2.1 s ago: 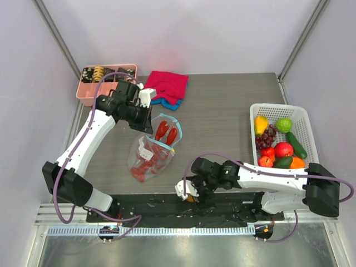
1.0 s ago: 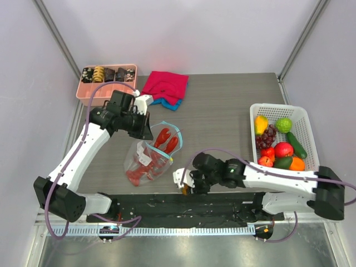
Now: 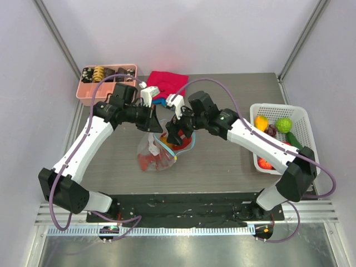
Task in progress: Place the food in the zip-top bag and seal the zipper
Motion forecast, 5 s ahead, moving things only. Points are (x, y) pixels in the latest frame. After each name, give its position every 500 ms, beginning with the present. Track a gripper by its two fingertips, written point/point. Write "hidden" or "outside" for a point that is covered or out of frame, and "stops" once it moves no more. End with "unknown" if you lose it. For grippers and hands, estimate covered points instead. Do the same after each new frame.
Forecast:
clear zip-top bag with blue zipper: (164, 147) (164, 143) (163, 144) (162, 145) (160, 145) (161, 145) (162, 144) (163, 140) stops
red toy lobster: (164, 150) (165, 146) (164, 146) (163, 147) (161, 147) (162, 147) (164, 145) (166, 142) stops
round orange-brown fruit: (166, 141) (149, 151) (145, 154) (144, 155) (142, 156) (143, 156) (145, 154) (149, 153) (152, 152) (151, 153) (150, 155)
yellow mango: (261, 125) (261, 125) (261, 125) (261, 126) (262, 125) (262, 115) (234, 96) (183, 116) (173, 130) (172, 138) (173, 141)
robot's left gripper: (163, 130)/(163, 130) (166, 128)/(166, 128) (166, 127)/(166, 127) (166, 128)/(166, 128) (167, 127)/(167, 127) (167, 127)/(167, 127) (168, 127)/(168, 127) (169, 120)/(169, 120) stops
robot's right gripper: (168, 140)/(176, 126) (237, 109)/(254, 107) (263, 120)/(278, 125) (259, 122)/(273, 127) (256, 121)/(267, 124) (266, 109)/(277, 113) (225, 87)/(234, 92) (177, 113)/(187, 114) (183, 109)/(196, 108) (257, 112)/(273, 116) (282, 117)/(301, 125)

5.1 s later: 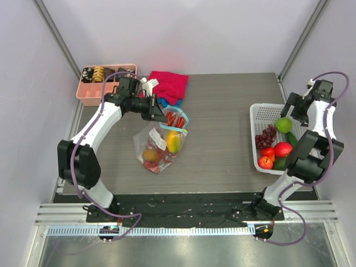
round orange-brown fruit: (150, 155) (149, 157) (149, 158) (149, 159) (150, 155) (153, 152) (155, 154) (156, 151) (157, 152) (158, 155) (157, 156)
bumpy round green fruit: (284, 125) (283, 125) (282, 124) (282, 113) (239, 97) (190, 106) (180, 117) (180, 116) (178, 117) (175, 118) (174, 118)
robot's right gripper: (283, 117)/(301, 125) (277, 120)/(293, 126) (273, 124)/(288, 131) (274, 118)/(288, 123) (228, 89)/(241, 89) (173, 117)/(183, 112) (167, 123)/(179, 112) (200, 103)/(214, 98) (198, 111)/(208, 112) (192, 114)/(192, 114) (193, 108)/(200, 107)

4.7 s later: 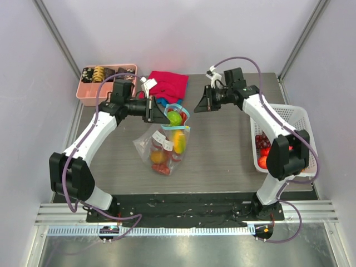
clear zip-top bag with blue zipper: (164, 141) (164, 141) (162, 140) (174, 130) (178, 124) (180, 125) (170, 128) (169, 138) (167, 146) stops
red toy lobster: (168, 142) (168, 141) (166, 140) (178, 131) (185, 124) (189, 123) (176, 127) (173, 137) (174, 145) stops
round orange-brown fruit: (158, 157) (156, 155) (155, 155) (167, 148) (177, 143) (179, 145) (174, 147) (171, 158) (167, 166) (167, 168) (165, 165)
yellow mango: (179, 142) (179, 142) (177, 141) (181, 137) (181, 139) (181, 143) (178, 139) (179, 146) (177, 154) stops
bumpy round green fruit: (174, 118) (175, 118) (172, 118) (174, 115) (173, 123) (174, 128) (164, 138) (161, 149) (159, 156) (159, 157) (158, 154)
robot's left gripper: (170, 122)/(170, 122) (170, 121)/(170, 121) (170, 121)/(170, 121) (170, 121)/(170, 121) (163, 116)/(163, 116) (162, 126)/(162, 126) (163, 128)/(163, 128) stops
robot's right gripper: (195, 111)/(195, 111) (188, 113)/(198, 113) (181, 121)/(186, 121) (189, 118)/(189, 118) (194, 114)/(194, 114) (197, 120)/(206, 115) (253, 126)/(267, 121) (261, 148)/(274, 144) (257, 165)/(271, 163) (258, 163)/(273, 161) (267, 157)/(270, 157)

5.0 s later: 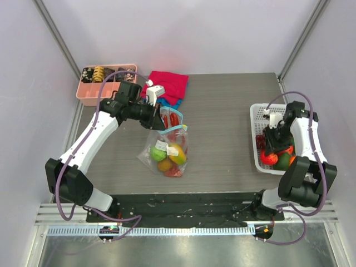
clear zip-top bag with blue zipper: (166, 145) (172, 144) (179, 144) (179, 144) (180, 145) (179, 144) (180, 143) (180, 141) (177, 141) stops
red toy lobster: (173, 144) (177, 143) (184, 144) (184, 145) (185, 145) (185, 144) (185, 143) (183, 140) (182, 139) stops
round orange-brown fruit: (165, 164) (166, 162) (169, 160) (169, 160) (168, 160) (167, 159) (168, 158) (172, 158) (177, 159) stops
yellow mango: (176, 154) (179, 155) (183, 157) (183, 158) (182, 159) (181, 158) stops
bumpy round green fruit: (158, 153) (162, 150) (168, 148) (168, 148) (168, 148) (167, 147) (168, 145) (168, 147) (165, 150) stops
small red-orange apple: (269, 157) (266, 127) (216, 101) (198, 124) (188, 141) (186, 139) (185, 138) (178, 138) (172, 142) (170, 144) (170, 141)
robot's left gripper: (165, 128)/(166, 128) (173, 130)/(173, 131) (180, 133)/(180, 133) (182, 134)/(182, 134) (183, 133)/(183, 133) (182, 132)/(182, 133) (182, 133)/(182, 133) (173, 119)/(180, 134) (168, 108)/(176, 124) (174, 111)/(179, 126) (171, 110)/(176, 115)
robot's right gripper: (268, 154)/(273, 153) (266, 124)/(272, 124) (217, 97)/(222, 96) (190, 124)/(193, 121) (197, 122)/(208, 114) (206, 129)/(216, 127) (205, 127)/(205, 127) (196, 117)/(196, 117) (186, 121)/(186, 121) (181, 122)/(181, 122) (180, 120)/(180, 120)

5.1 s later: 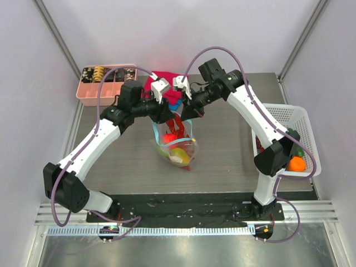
clear zip-top bag with blue zipper: (176, 141) (177, 142) (175, 140) (176, 141) (180, 142) (183, 143) (183, 145) (182, 146) (184, 146) (183, 143) (184, 141)
red toy lobster: (180, 138) (179, 140) (176, 139) (177, 139) (182, 141) (188, 142) (186, 144) (186, 143) (187, 143) (183, 140) (184, 139)
round orange-brown fruit: (179, 158) (185, 162) (182, 160) (182, 161) (182, 164) (185, 163) (186, 161) (189, 161) (192, 161) (192, 158) (194, 154)
yellow mango: (179, 156) (187, 157) (186, 154) (186, 155) (187, 157) (188, 157) (189, 155) (191, 155) (194, 155) (194, 152) (195, 150)
bumpy round green fruit: (166, 151) (170, 156) (169, 154) (169, 154) (171, 155) (176, 153) (176, 153) (178, 157) (180, 158) (181, 156) (181, 153)
robot's left gripper: (170, 111)/(174, 115) (160, 115)/(160, 115) (158, 117)/(159, 117) (158, 117)/(159, 117) (153, 109)/(162, 116) (178, 109)/(180, 122) (191, 122)/(191, 130) (192, 128)/(192, 128) (180, 126)/(180, 126) (158, 126)/(158, 127) (147, 129)/(147, 129)
robot's right gripper: (180, 120)/(180, 120) (180, 122)/(180, 110) (203, 136)/(209, 120) (191, 128)/(192, 124) (193, 128)/(193, 128) (192, 129)/(192, 129) (189, 129)/(189, 129) (190, 130)/(190, 130) (193, 128)/(193, 128) (201, 126)/(201, 126) (206, 126)/(206, 126)

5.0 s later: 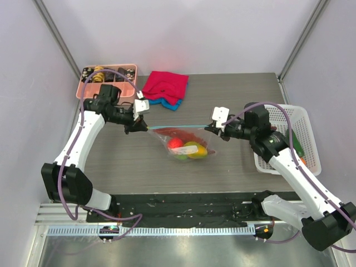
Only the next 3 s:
clear zip-top bag with blue zipper: (184, 141) (190, 142) (194, 144) (193, 146) (165, 140) (141, 140) (135, 144)
red toy lobster: (184, 139) (190, 140) (195, 143) (193, 144) (162, 143) (138, 145) (135, 147)
round orange-brown fruit: (194, 154) (200, 157) (201, 161) (204, 160) (184, 145) (163, 137) (156, 137)
yellow mango: (195, 150) (201, 153) (200, 156) (202, 155) (176, 139) (150, 130) (143, 131)
bumpy round green fruit: (181, 153) (187, 156) (191, 157) (193, 159) (176, 150) (155, 147) (147, 149)
small red-orange apple: (175, 145) (181, 146) (183, 145) (183, 149) (162, 146) (140, 147) (132, 149)
robot's left gripper: (147, 129)/(147, 129) (138, 123)/(141, 134) (165, 115)/(169, 131) (180, 126)/(180, 131) (149, 127)/(149, 127) (115, 141)/(117, 141) (97, 117)/(116, 116)
robot's right gripper: (206, 126)/(206, 126) (206, 126)/(206, 126) (202, 126)/(202, 126) (198, 127)/(198, 127) (195, 128)/(200, 105) (199, 130)/(208, 109) (208, 124)/(224, 109)

